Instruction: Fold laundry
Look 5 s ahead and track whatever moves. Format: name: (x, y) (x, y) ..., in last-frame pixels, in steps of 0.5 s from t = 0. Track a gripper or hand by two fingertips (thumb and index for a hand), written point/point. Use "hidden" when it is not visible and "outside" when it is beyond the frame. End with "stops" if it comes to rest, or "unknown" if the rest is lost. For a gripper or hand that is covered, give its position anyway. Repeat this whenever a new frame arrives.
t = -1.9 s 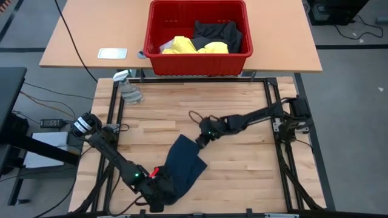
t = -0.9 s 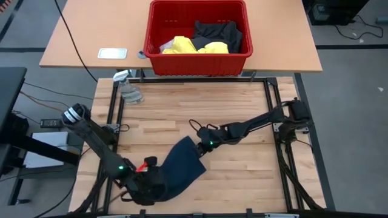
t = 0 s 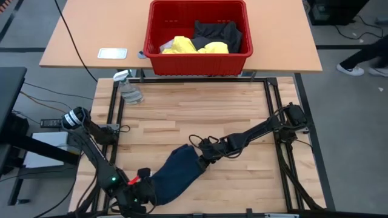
navy blue garment: (175, 176) (176, 176) (181, 167) (184, 161) (184, 160) (184, 160) (184, 159) (186, 155) (198, 127) (202, 125) (198, 151)
robot's left gripper: (156, 193)/(155, 198) (152, 188)/(153, 195) (154, 189)/(154, 196) (175, 168)/(177, 175) (180, 139)/(184, 145) (180, 135)/(184, 142) (184, 138)/(185, 142) (189, 136)/(189, 137) (195, 119)/(195, 120) (194, 125)/(194, 125) (183, 163)/(183, 163)
robot's right gripper: (197, 164)/(200, 162) (185, 156)/(187, 153) (187, 150)/(189, 147) (200, 134)/(203, 132) (208, 151)/(214, 150) (208, 149)/(217, 151) (200, 149)/(208, 152) (204, 142)/(204, 142) (214, 119)/(214, 119) (214, 116)/(215, 115) (207, 166)/(207, 165)

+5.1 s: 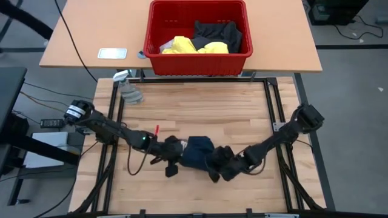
navy blue garment: (198, 153) (201, 145) (199, 142) (200, 141) (201, 142) (195, 141) (177, 142) (164, 150) (161, 151) (160, 152) (155, 155)
robot's left gripper: (185, 159)/(185, 159) (188, 141)/(188, 141) (186, 136)/(188, 139) (188, 141)/(190, 147) (201, 132)/(202, 138) (193, 136)/(195, 140) (172, 137)/(175, 141) (154, 150)/(157, 154) (157, 146)/(159, 151) (165, 150)/(166, 154) (153, 162)/(153, 166)
robot's right gripper: (207, 162)/(207, 162) (210, 142)/(211, 142) (203, 142)/(209, 138) (217, 134)/(223, 133) (215, 141)/(220, 139) (215, 140)/(221, 139) (216, 144)/(221, 142) (215, 148)/(220, 145) (211, 143)/(216, 141) (206, 142)/(210, 139) (207, 143)/(209, 142)

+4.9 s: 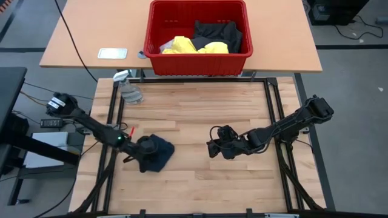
navy blue garment: (156, 153) (152, 160) (149, 167) (145, 168) (142, 169) stops
human hand: outside outside outside outside outside outside outside (224, 185)/(236, 174) (212, 173)/(224, 162) (210, 168)/(222, 159) (218, 183)/(227, 174)
robot's left gripper: (155, 158)/(155, 162) (144, 169)/(142, 173) (149, 164)/(148, 169) (148, 164)/(146, 168) (157, 152)/(156, 157) (167, 118)/(167, 122) (174, 88)/(175, 90) (174, 69)/(177, 71) (168, 70)/(170, 71) (161, 64)/(164, 65) (160, 62)/(162, 63)
robot's right gripper: (207, 143)/(210, 141) (206, 143)/(208, 142) (205, 138)/(207, 137) (205, 137)/(205, 137) (201, 134)/(202, 134) (194, 106)/(196, 105) (208, 49)/(213, 46) (204, 42)/(210, 39) (194, 43)/(199, 39) (193, 43)/(197, 39) (200, 58)/(203, 56)

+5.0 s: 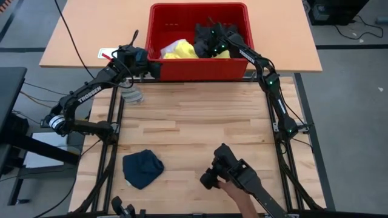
dark grey shorts: (218, 42) (219, 48) (219, 48) (219, 48) (220, 48) (221, 48) (223, 55) (219, 54) stops
yellow garment: (194, 53) (196, 59) (196, 61) (196, 62) (200, 48) (203, 34) (197, 49) (192, 52) stops
white garment: (175, 51) (176, 56) stops
human hand: (218, 183)/(227, 174) (213, 193)/(225, 183) (204, 187)/(216, 179) (210, 183)/(219, 176) outside outside outside outside outside outside outside
robot's left gripper: (160, 62)/(162, 63) (164, 66)/(167, 67) (163, 67)/(166, 68) (162, 70)/(165, 72) (164, 70)/(166, 72) (168, 73)/(169, 75) stops
robot's right gripper: (200, 58)/(203, 56) (194, 54)/(197, 51) (187, 55)/(190, 50) (193, 55)/(193, 54) (200, 27)/(201, 27) (223, 14)/(224, 13) (209, 41)/(216, 38) (210, 58)/(217, 53) (206, 54)/(211, 50) (208, 69)/(212, 62) (215, 67)/(217, 62)

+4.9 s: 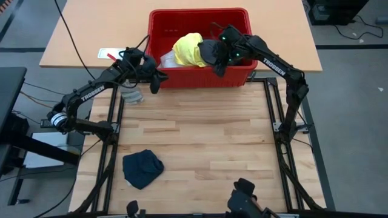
dark grey shorts: (218, 54) (218, 54) (236, 41) (255, 29) (230, 36) (215, 44) (200, 59) (197, 62) (197, 62) (196, 61) (202, 54)
yellow garment: (191, 51) (191, 51) (211, 52) (231, 53) (216, 56) (205, 64) hidden hidden hidden hidden (190, 65)
bright blue cloth: hidden hidden hidden (258, 42) (233, 50) (216, 56) hidden hidden hidden hidden hidden
robot's left gripper: (167, 74)/(169, 78) (168, 74)/(169, 77) (169, 68)/(170, 71) (174, 68)/(175, 72) (184, 78)/(184, 83) (187, 78)/(188, 83) (192, 78)/(194, 82) (189, 76)/(191, 80) (188, 80)/(190, 84) (184, 81)/(186, 85) (180, 78)/(182, 81)
robot's right gripper: (214, 66)/(217, 60) (215, 63)/(216, 62) outside outside (225, 6)/(225, 6) (197, 27)/(197, 27) outside (214, 48)/(216, 44) (204, 63)/(208, 56) (203, 67)/(203, 66) (223, 1)/(224, 1)

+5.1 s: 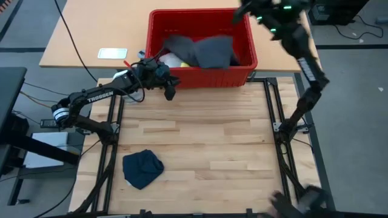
dark grey shorts: (204, 51) (204, 59) (204, 59) (205, 58) (215, 53) (232, 49) (239, 62) (238, 90) (229, 133) (215, 153) (213, 147)
robot's left gripper: (179, 78)/(181, 82) (179, 78)/(181, 82) (179, 79)/(181, 83) (179, 80)/(180, 83) (178, 80)/(180, 84) (176, 84)/(178, 88) (178, 89)/(179, 93) (178, 119)/(176, 124) (176, 136)/(175, 142) (180, 134)/(181, 138) (172, 134)/(173, 139)
robot's right gripper: outside (221, 38)/(224, 35) (206, 79)/(208, 68) (208, 71)/(211, 61) (217, 40)/(218, 40) outside (259, 30)/(259, 29) (267, 100)/(267, 99) (254, 104)/(255, 103) (213, 107)/(216, 103) (214, 107)/(221, 101)

